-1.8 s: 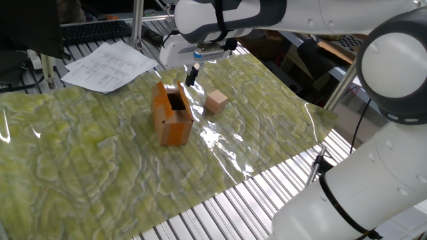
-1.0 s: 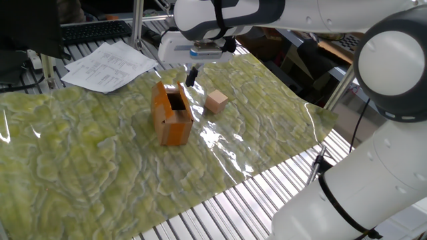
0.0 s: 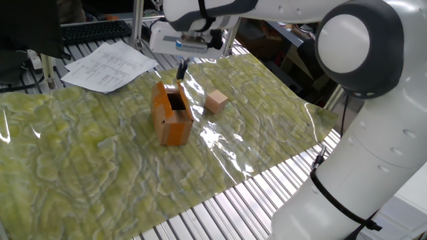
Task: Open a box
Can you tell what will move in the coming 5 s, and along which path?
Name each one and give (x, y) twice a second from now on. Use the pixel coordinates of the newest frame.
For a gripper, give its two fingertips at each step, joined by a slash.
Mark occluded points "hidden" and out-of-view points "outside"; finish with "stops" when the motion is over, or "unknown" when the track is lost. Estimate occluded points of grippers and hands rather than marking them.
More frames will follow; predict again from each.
gripper: (180, 78)/(180, 78) (179, 81)/(179, 81) (179, 81)/(179, 81) (179, 81)/(179, 81) (178, 85)/(178, 85) (175, 89)/(175, 89) (172, 93)/(172, 93) (172, 95)/(172, 95) (178, 98)/(178, 98) (180, 95)/(180, 95) (186, 92)/(186, 92)

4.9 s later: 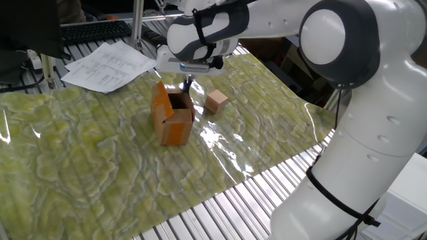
gripper: (185, 92)/(185, 92) (189, 93)/(189, 93) (190, 96)/(190, 96) (191, 97)/(191, 97) (190, 100)/(190, 100) (189, 102)/(189, 102) (189, 101)/(189, 101) (189, 97)/(189, 97) (181, 96)/(181, 96) (176, 97)/(176, 97) (168, 97)/(168, 97)

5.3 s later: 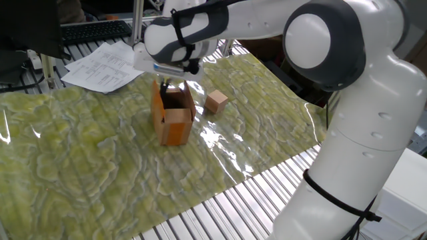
gripper: (163, 95)/(163, 95) (153, 93)/(153, 93) (151, 96)/(151, 96) (149, 101)/(149, 101) (149, 102)/(149, 102) (150, 97)/(150, 97) (153, 95)/(153, 95) (161, 99)/(161, 99) (167, 101)/(167, 101) (166, 100)/(166, 100) (164, 91)/(164, 91)

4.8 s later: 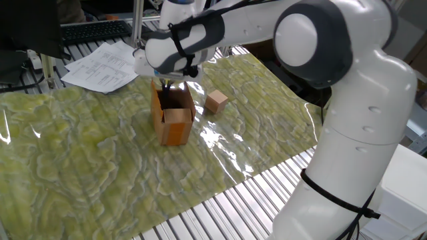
gripper: (164, 95)/(164, 95) (163, 87)/(163, 87) (161, 78)/(161, 78) (160, 82)/(160, 82) (158, 87)/(158, 87) (158, 86)/(158, 86) (159, 78)/(159, 78) (160, 80)/(160, 80) (162, 87)/(162, 87) (166, 97)/(166, 97) (167, 102)/(167, 102)

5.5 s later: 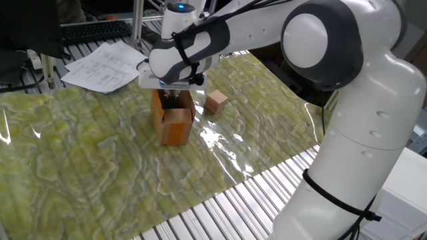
gripper: (170, 107)/(170, 107) (172, 109)/(172, 109) (175, 106)/(175, 106) (175, 104)/(175, 104) (172, 104)/(172, 104) (172, 109)/(172, 109) (175, 113)/(175, 113) (177, 113)/(177, 113) (179, 115)/(179, 115) (178, 116)/(178, 116) (180, 119)/(180, 119)

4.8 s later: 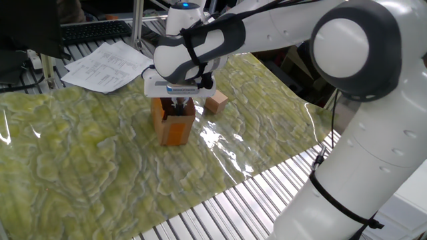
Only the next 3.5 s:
gripper: (179, 118)/(179, 118) (181, 122)/(181, 122) (180, 125)/(180, 125) (180, 126)/(180, 126) (181, 121)/(181, 121) (182, 116)/(182, 116) (180, 112)/(180, 112) (172, 100)/(172, 100)

